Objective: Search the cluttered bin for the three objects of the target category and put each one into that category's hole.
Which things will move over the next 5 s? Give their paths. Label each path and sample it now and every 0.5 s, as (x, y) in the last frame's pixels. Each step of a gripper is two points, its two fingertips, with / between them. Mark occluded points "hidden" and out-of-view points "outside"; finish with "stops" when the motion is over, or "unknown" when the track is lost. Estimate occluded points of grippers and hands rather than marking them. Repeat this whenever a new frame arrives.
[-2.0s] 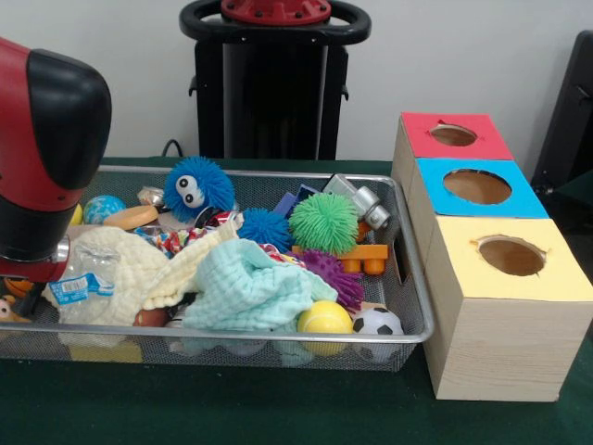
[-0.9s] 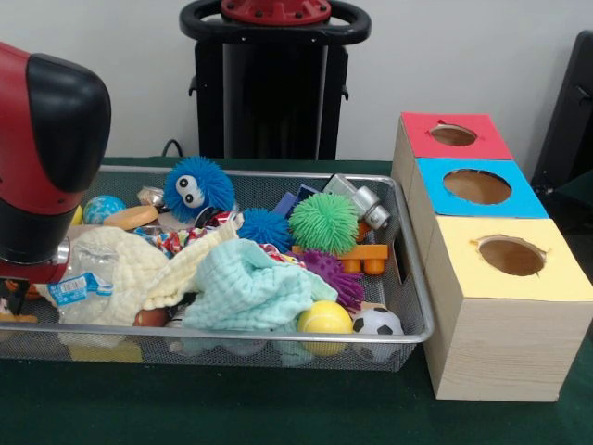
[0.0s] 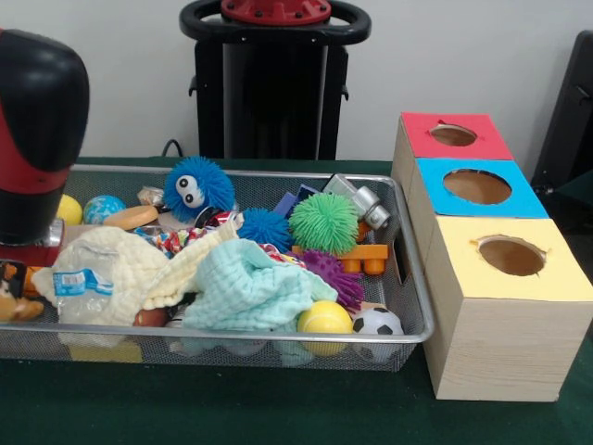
brown plush monkey: (7, 305) hidden hidden (4, 193) (48, 162) (150, 149) (248, 149) (304, 138) (352, 116) (406, 97) (448, 89)
gripper: outside outside outside outside (40, 148)/(37, 148) (156, 136)/(153, 136) (248, 140)/(245, 141) (298, 126)/(295, 126) (349, 102)/(346, 102) (409, 83)/(406, 84) (442, 77)/(440, 78)

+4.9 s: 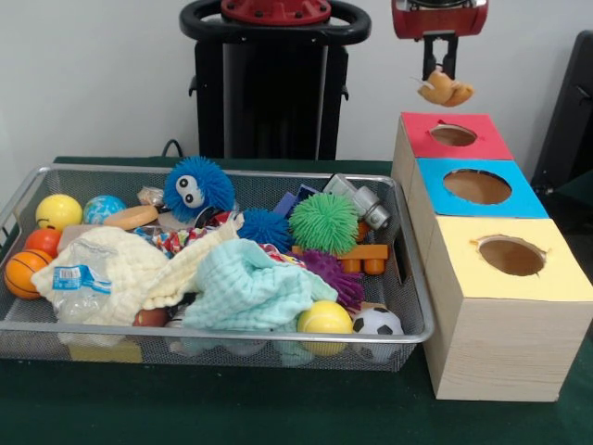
brown plush monkey: (445, 90) (455, 85) (446, 95) (431, 109) (430, 125) (445, 118) (456, 118) (458, 118) (460, 118) (460, 118) (456, 126)
gripper: (436, 79)/(433, 79) (444, 75)/(441, 75) (438, 83)/(435, 83) (419, 98)/(417, 98) (420, 114)/(417, 114) (436, 107)/(433, 107) (446, 106)/(444, 106) (447, 106)/(445, 106) (449, 106)/(447, 106) (450, 106)/(447, 106) (466, 103)/(437, 106)

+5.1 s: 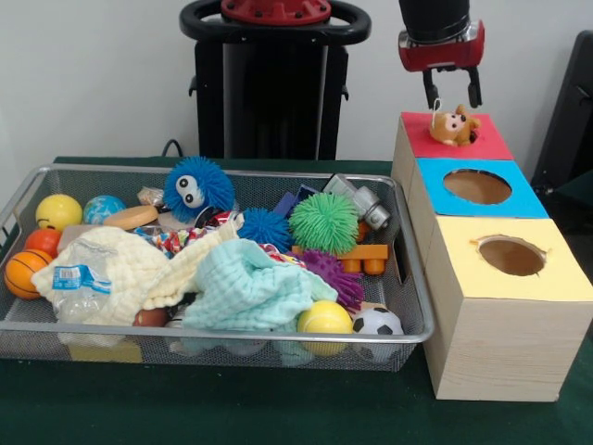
gripper: (467, 103)/(438, 106) (466, 104)/(436, 106) (447, 94)/(419, 94) (425, 95)/(398, 93) (408, 113)/(379, 111) (411, 127)/(381, 126) (425, 125)/(395, 124) (430, 116)/(401, 115) (439, 113)/(409, 113) stops

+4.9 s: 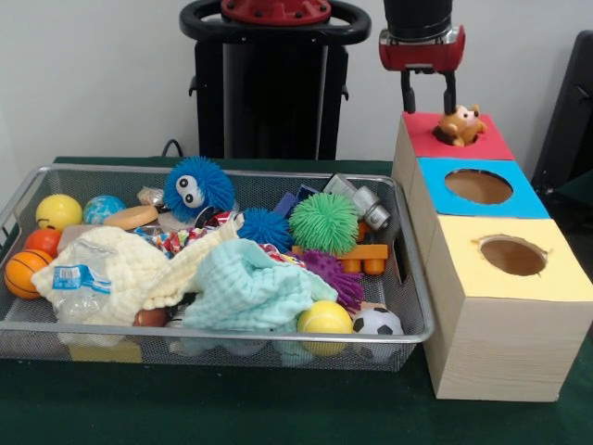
brown plush monkey: (461, 126) (457, 127) (457, 127) (457, 127) (457, 127) (457, 127) (457, 127) (456, 127) (455, 129) (454, 135) hidden
gripper: (441, 110)/(412, 110) (418, 107)/(390, 104) (382, 99)/(354, 94) (371, 102)/(342, 96) (397, 98)/(367, 94) (442, 102)/(412, 100) (446, 109)/(417, 107) (440, 107)/(411, 105) (436, 116)/(408, 114) (434, 129)/(405, 129) (434, 129)/(405, 129)

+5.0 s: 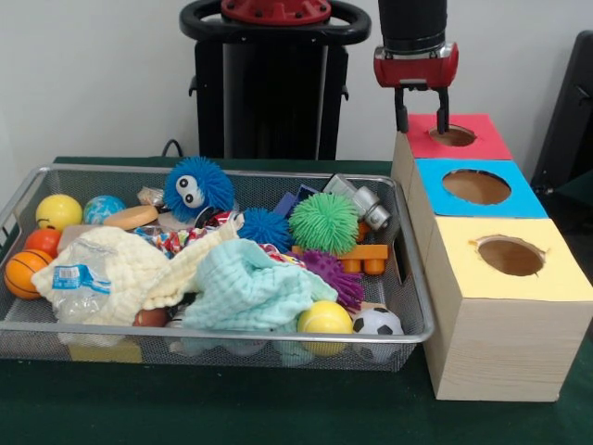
gripper: (434, 129)/(405, 129) (433, 122)/(404, 121) (414, 72)/(387, 69) (371, 78)/(342, 74) (314, 93)/(285, 87) (284, 126)/(254, 119) (272, 162)/(243, 156) (263, 193)/(235, 188) (262, 215)/(234, 212) (261, 228)/(233, 226) (266, 229)/(237, 227)

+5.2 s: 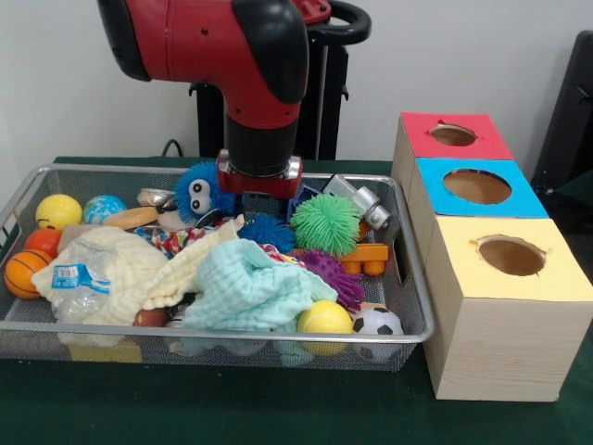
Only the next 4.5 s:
crushed clear plastic bottle: (82, 281) (82, 281) (82, 281) (82, 281) (80, 281) (78, 280) (44, 287) stops
mint green cloth: (256, 291) (256, 291) (256, 291) (256, 291) (254, 291) (252, 292) (254, 293) (255, 294) (256, 305) (256, 309)
gripper: (273, 228)/(243, 226) (290, 218)/(258, 216) (286, 215)/(253, 212) (277, 235)/(243, 232) (269, 265)/(235, 262) (273, 275)/(239, 273) (279, 276)/(244, 274) (284, 277)/(249, 275) (284, 276)/(249, 273) (305, 260)/(267, 256)

